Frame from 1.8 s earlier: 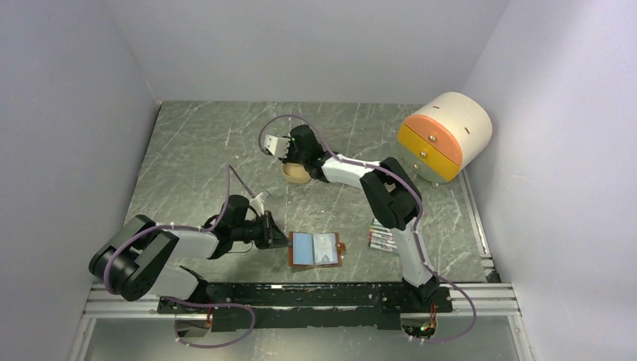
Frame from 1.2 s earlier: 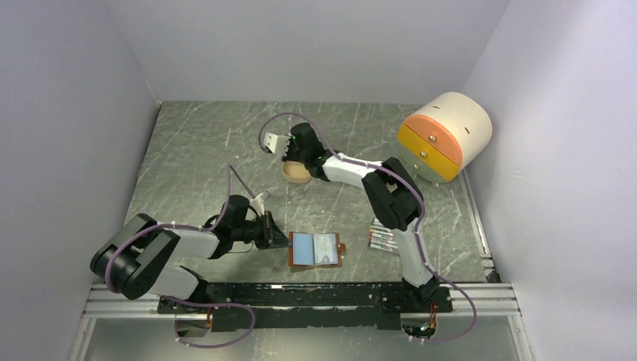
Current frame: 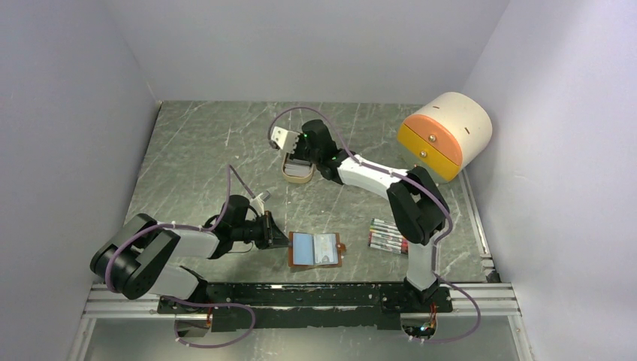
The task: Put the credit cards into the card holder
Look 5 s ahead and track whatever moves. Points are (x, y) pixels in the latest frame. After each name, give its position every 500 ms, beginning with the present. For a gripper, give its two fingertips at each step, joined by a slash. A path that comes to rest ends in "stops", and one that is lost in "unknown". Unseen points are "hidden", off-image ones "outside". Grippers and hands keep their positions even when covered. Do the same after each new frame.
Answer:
silver credit card: (300, 161) (304, 161) (312, 199) (318, 237) (318, 241) stops
robot's right gripper: (301, 143)/(301, 142) (300, 144)/(300, 144) (315, 192)/(315, 191) (321, 236)/(321, 236) stops

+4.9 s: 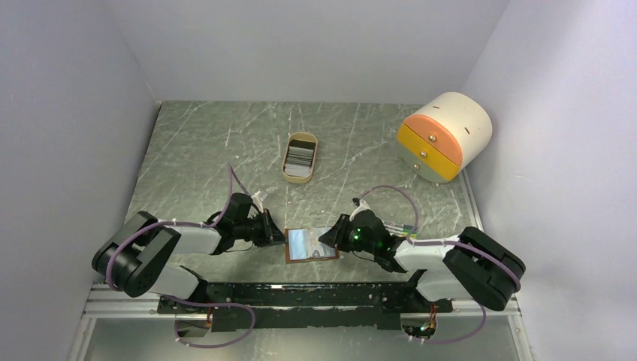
silver credit card: (317, 243) (312, 244) (307, 247) (304, 248) (300, 248) (297, 247) (295, 248) (295, 249) (295, 250) stops
robot's right gripper: (319, 238)/(323, 239) (312, 235)/(322, 237) (306, 238)/(314, 240) (303, 242)/(310, 243) (298, 242)/(305, 244) (294, 241)/(302, 243) (295, 242)/(302, 244) (297, 243)/(303, 245) stops

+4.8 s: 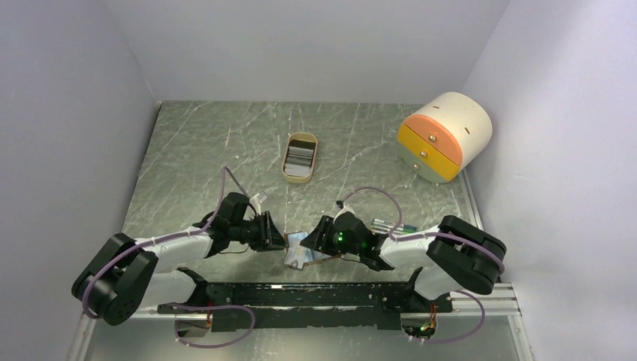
silver credit card: (297, 253) (296, 255) (295, 256) (294, 252) (292, 243) (292, 238) (298, 230) (310, 216) (315, 227) (319, 233) (321, 237)
robot's left gripper: (284, 247)/(288, 245) (286, 254)/(291, 252) (290, 255)/(292, 254) (291, 251)/(291, 251) (288, 238)/(289, 238) (289, 233)/(289, 233) (291, 232)/(291, 232) (281, 240)/(288, 237) (284, 245)/(291, 242) (293, 238)/(293, 237) (290, 241)/(290, 241)
robot's right gripper: (301, 243)/(310, 246) (298, 243)/(305, 245) (295, 243)/(303, 245) (296, 244)/(304, 246) (298, 237)/(304, 238) (295, 240)/(297, 240) (300, 235)/(300, 235) (315, 216)/(315, 216) (319, 230)/(320, 230) (322, 234)/(322, 234) (322, 236)/(322, 236)

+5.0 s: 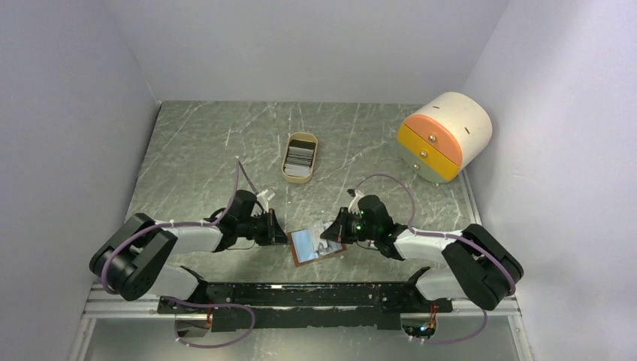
silver credit card: (321, 237) (320, 238) (320, 241) (320, 241) (319, 242) (314, 243) (309, 245) (306, 246) stops
robot's right gripper: (322, 236)/(322, 236) (322, 236)/(322, 236) (322, 241)/(322, 241) (322, 242)/(322, 242) (324, 239)/(327, 239) (317, 245)/(322, 245) (310, 243)/(316, 243) (313, 237)/(322, 236) (320, 234)/(332, 233) (324, 235)/(336, 232) (331, 237)/(338, 235)

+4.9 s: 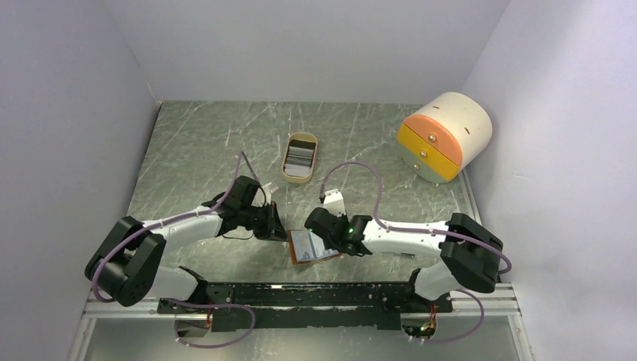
brown leather card holder: (315, 245) (315, 246) (304, 248) (300, 249) (300, 249) (303, 248) (312, 245) (316, 243) stops
silver credit card: (303, 245) (303, 247) (292, 249) (288, 250) (288, 250) (288, 250) hidden hidden hidden hidden hidden
robot's left gripper: (288, 239)/(289, 239) (290, 238)/(291, 238) (296, 231)/(297, 230) (283, 224)/(291, 221) (261, 238)/(262, 237) (281, 237)/(281, 237) (298, 235)/(299, 234) (306, 235)/(308, 234) (314, 233)/(316, 232) stops
robot's right gripper: (329, 237)/(339, 235) (335, 234)/(335, 234) (327, 239)/(327, 239) (323, 238)/(323, 238) (325, 239)/(325, 239) (324, 239)/(324, 239) (323, 239)/(324, 239) (328, 237)/(328, 237) (329, 236)/(329, 236) (325, 239)/(326, 239) (322, 240)/(322, 240)

